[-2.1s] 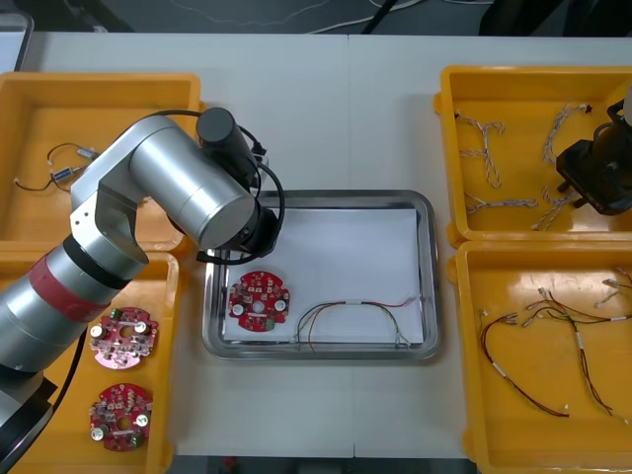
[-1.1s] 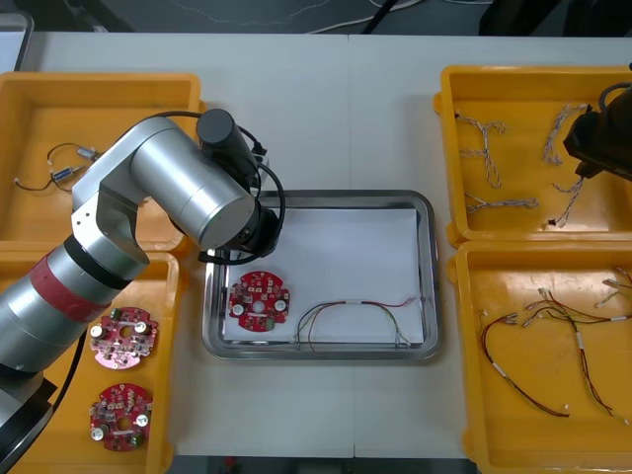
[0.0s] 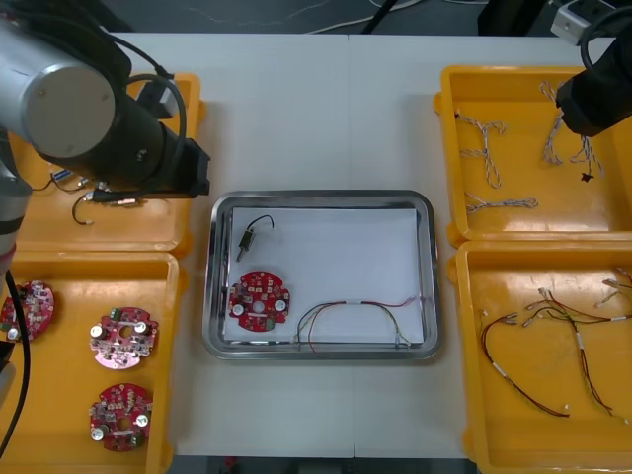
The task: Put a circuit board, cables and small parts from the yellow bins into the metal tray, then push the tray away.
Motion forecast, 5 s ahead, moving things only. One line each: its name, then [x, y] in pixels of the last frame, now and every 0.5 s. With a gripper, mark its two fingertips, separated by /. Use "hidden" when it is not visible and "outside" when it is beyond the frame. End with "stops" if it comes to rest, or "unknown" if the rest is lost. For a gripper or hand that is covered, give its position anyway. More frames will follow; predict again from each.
white twisted cable: [573, 140] [507, 150] [442, 188] [375, 235] [367, 243] [359, 251] stops
robot's left gripper: [209, 192]/[176, 193] [149, 174]/[116, 173] [110, 171]/[78, 173] [88, 173]/[56, 170] [87, 171]/[56, 163] [97, 182]/[72, 166] [93, 209]/[78, 185] [88, 217]/[72, 195] [89, 215]/[73, 193] [91, 208]/[76, 187] [94, 207]/[81, 188]
robot's right gripper: [570, 124]/[571, 124] [502, 148]/[502, 147] [449, 194]/[449, 193] [385, 240]/[385, 239] [356, 265]/[356, 265] [349, 267]/[349, 266] [352, 264]/[352, 257] [355, 273]/[357, 245] [363, 250]/[367, 221] [400, 216]/[408, 188] [428, 167]/[450, 148]

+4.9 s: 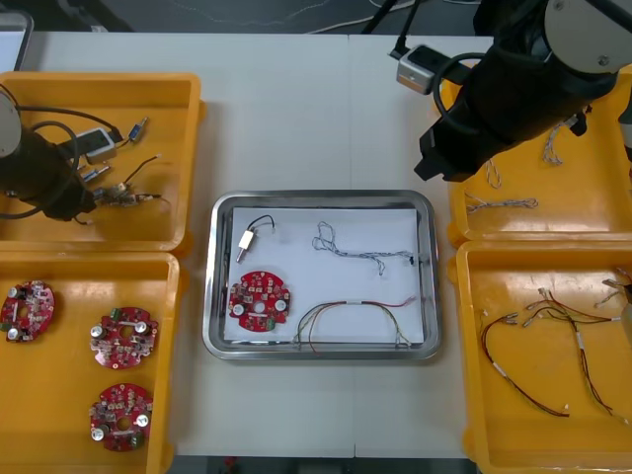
small blue solenoid: [93, 198] [93, 198] [93, 198] [98, 201] [103, 209] [89, 196] [82, 186] [76, 177] [127, 182] [158, 186] hidden
small metal solenoid: [118, 189] [118, 189] [120, 190] [122, 194] [130, 206] [130, 206] [130, 206] [130, 206] [130, 206] [130, 206] hidden
small metal solenoid: [128, 199] [128, 199] [128, 199] [131, 201] [140, 207] [140, 207] [140, 207] [140, 207] [140, 207] [140, 207] hidden
robot's left gripper: [93, 207]/[79, 188] [97, 209]/[86, 192] [96, 206]/[90, 196] [96, 208]/[93, 203] [104, 220]/[100, 215] [85, 203]/[82, 197] [77, 188]/[73, 183] [79, 180]/[73, 175] [125, 175]/[117, 173] [180, 203]/[171, 201] [208, 225]/[199, 223]
robot's right gripper: [420, 174]/[440, 153] [473, 153]/[502, 142] [523, 155]/[558, 153] [571, 172]/[608, 172] [602, 207]/outside [604, 222]/outside [596, 245]/outside [600, 265]/outside [602, 279]/outside stops

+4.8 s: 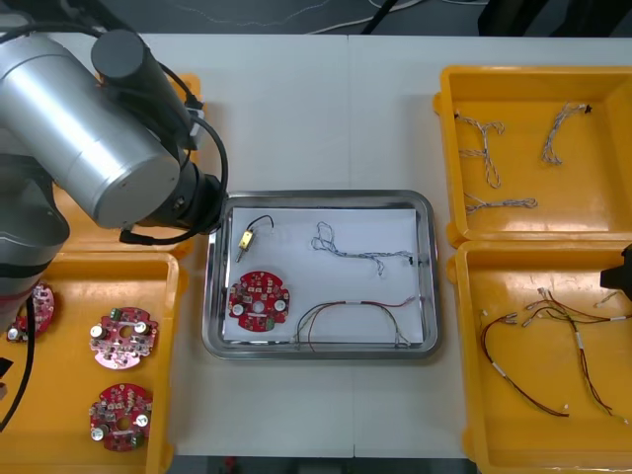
robot's left gripper: [198, 215]/[189, 214] [229, 240]/[221, 238] [250, 245]/[243, 244] [269, 246]/[261, 245] [274, 253]/[267, 252] [276, 254]/[269, 253] [285, 253]/[261, 249] [283, 254]/[252, 250] [267, 241]/[233, 237] [186, 220]/[150, 217] [110, 201]/[70, 204]
robot's right gripper: [602, 282]/outside [602, 282]/outside [602, 282]/outside [602, 282]/outside [602, 282]/outside [602, 282]/outside [602, 282]/outside [602, 282]/outside [602, 282]/outside [596, 280]/outside [540, 302]/[577, 299]

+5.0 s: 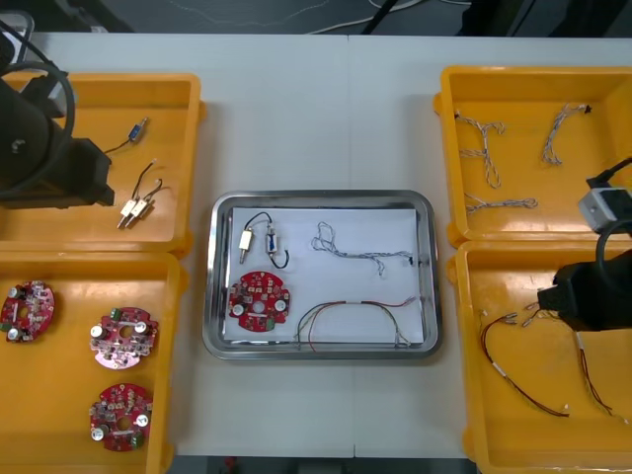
metal tray: [321, 275] [321, 275] [321, 275] [321, 275] [321, 275] [321, 275] [321, 275] [321, 275] [321, 275] [318, 265] [314, 254]
red round circuit board: [259, 301] [259, 301] [259, 301] [259, 301] [259, 301] [259, 301] [259, 301] [259, 301] [259, 301] [255, 293] [251, 282]
multicoloured wire harness: [354, 317] [354, 317] [354, 317] [354, 317] hidden [354, 317] [354, 317] [354, 317] [354, 317] [351, 308] [347, 296]
white twisted cable: [357, 249] [357, 249] [357, 249] [357, 249] [357, 249] [357, 249] [357, 249] [357, 249] [357, 249] [353, 241] [348, 230]
small metal solenoid: [248, 238] [248, 238] [248, 238] [248, 238] [248, 238] [248, 238] [248, 238] [248, 238] [248, 238] [245, 230] [241, 220]
small blue solenoid: [273, 244] [273, 244] [273, 244] [273, 244] [273, 244] [273, 244] [273, 244] [273, 244] [273, 244] [270, 236] [266, 226]
robot's left gripper: [110, 201]/[70, 204] [65, 231]/[26, 228] [63, 238]/[24, 236] stops
robot's right gripper: [540, 302]/[577, 299] [471, 326]/[503, 312] [414, 354]/[436, 325] [368, 345]/[385, 314] [334, 359]/[346, 326] [322, 366]/[330, 332] [319, 372]/[324, 337] [319, 377]/[322, 342] [319, 379]/[321, 344] [323, 364]/[324, 347] [319, 343]/[319, 333]

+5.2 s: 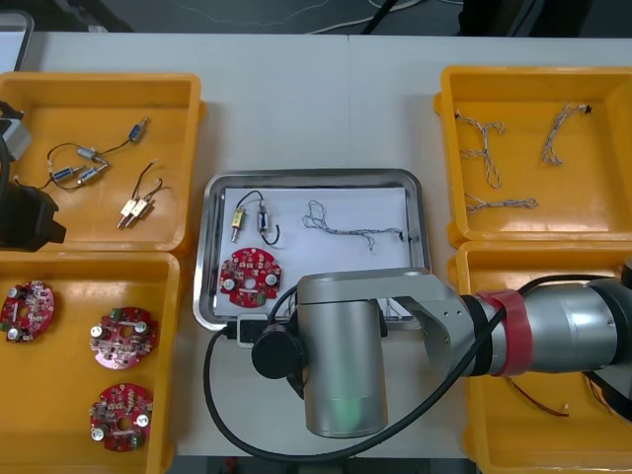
metal tray: [312, 249] [307, 228] [313, 203] [311, 179] [318, 152] [318, 126] [315, 103] [313, 96] stops
red round circuit board: [250, 277] [245, 259] [252, 232] [252, 207] [261, 178] [262, 150] [260, 124] stops
multicoloured wire harness: [346, 291] [341, 268] [346, 242] [345, 216] [351, 189] [350, 162] hidden hidden hidden hidden hidden
white twisted cable: [347, 226] [338, 206] [344, 183] [344, 162] [351, 136] [352, 114] [349, 92] [347, 86] [347, 84] [347, 84] hidden
small metal solenoid: [240, 216] [232, 202] [241, 176] [243, 154] [252, 126] [255, 101] [255, 77] [253, 71] stops
small blue solenoid: [265, 222] [257, 206] [265, 181] [266, 159] [275, 132] [278, 107] [278, 84] [275, 77] stops
robot's right gripper: [314, 331]/[314, 321] [310, 306]/[310, 298] [316, 279]/[315, 271] [314, 252]/[314, 244] [320, 220]/[320, 213] [318, 189]/[318, 183] [311, 163]/[312, 157] [310, 155]/[310, 148] [309, 167]/[311, 137] [310, 185]/[309, 154] [321, 199]/[329, 165]

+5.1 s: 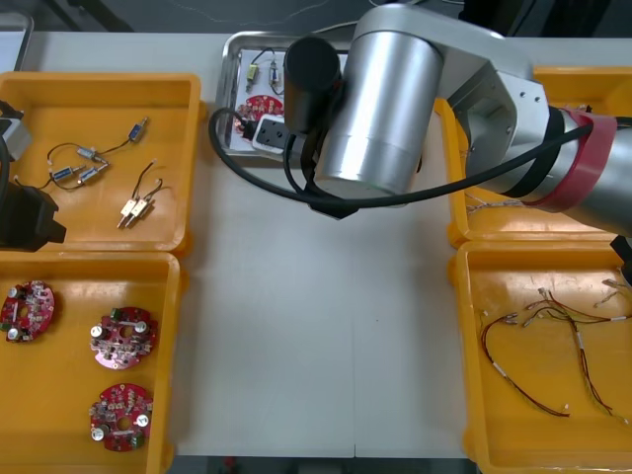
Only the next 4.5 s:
robot's right gripper: [328, 196]/[340, 163] [410, 194]/[437, 170] [487, 195]/[526, 189] [566, 231]/[606, 237] [593, 274]/outside [598, 298]/outside [593, 294]/outside [596, 283]/outside [588, 282]/[627, 284] [588, 282]/[627, 284]

